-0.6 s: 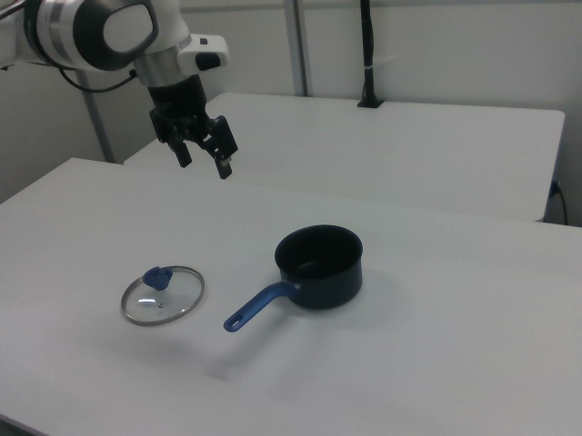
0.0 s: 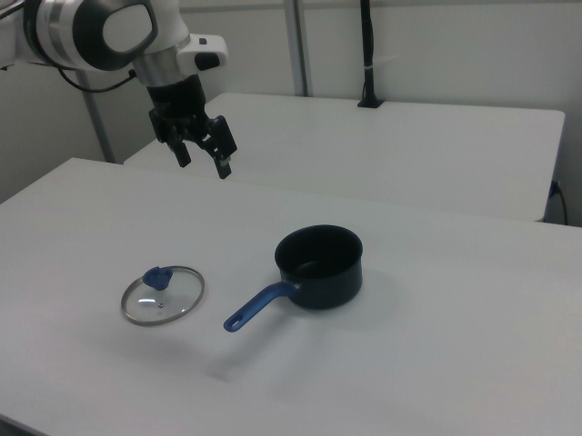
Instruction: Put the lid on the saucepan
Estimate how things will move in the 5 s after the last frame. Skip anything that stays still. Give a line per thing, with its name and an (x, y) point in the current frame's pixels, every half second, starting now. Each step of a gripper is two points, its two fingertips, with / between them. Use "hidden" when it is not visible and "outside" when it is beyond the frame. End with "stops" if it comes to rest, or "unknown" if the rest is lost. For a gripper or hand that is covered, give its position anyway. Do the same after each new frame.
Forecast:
glass lid with blue knob: (163, 294) (163, 294) (163, 294) (163, 294) (163, 294) (163, 294) (195, 265) (231, 232) (268, 201) (304, 230) (318, 244)
gripper: (226, 175)/(189, 166) (226, 176)/(189, 166) (224, 191)/(179, 189) (186, 230)/(141, 229) (173, 264)/(134, 261) (178, 287)/(143, 286) (179, 282)/(159, 280) (189, 229)/(173, 227) (279, 205)/(261, 201) (319, 239)/(303, 234) (325, 253)/(310, 247)

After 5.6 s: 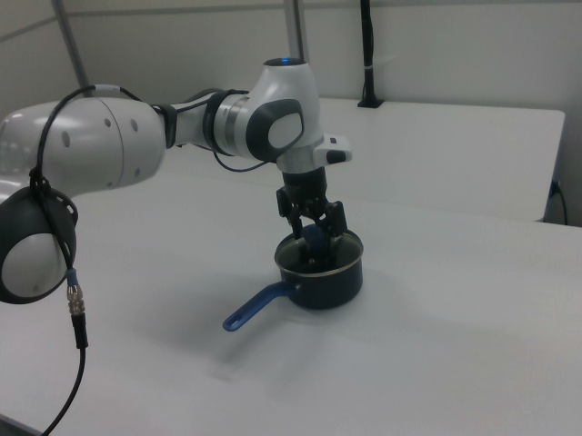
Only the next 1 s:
gripper: (333, 251)/(302, 240) (329, 210)/(298, 197) (255, 169)/(224, 155)

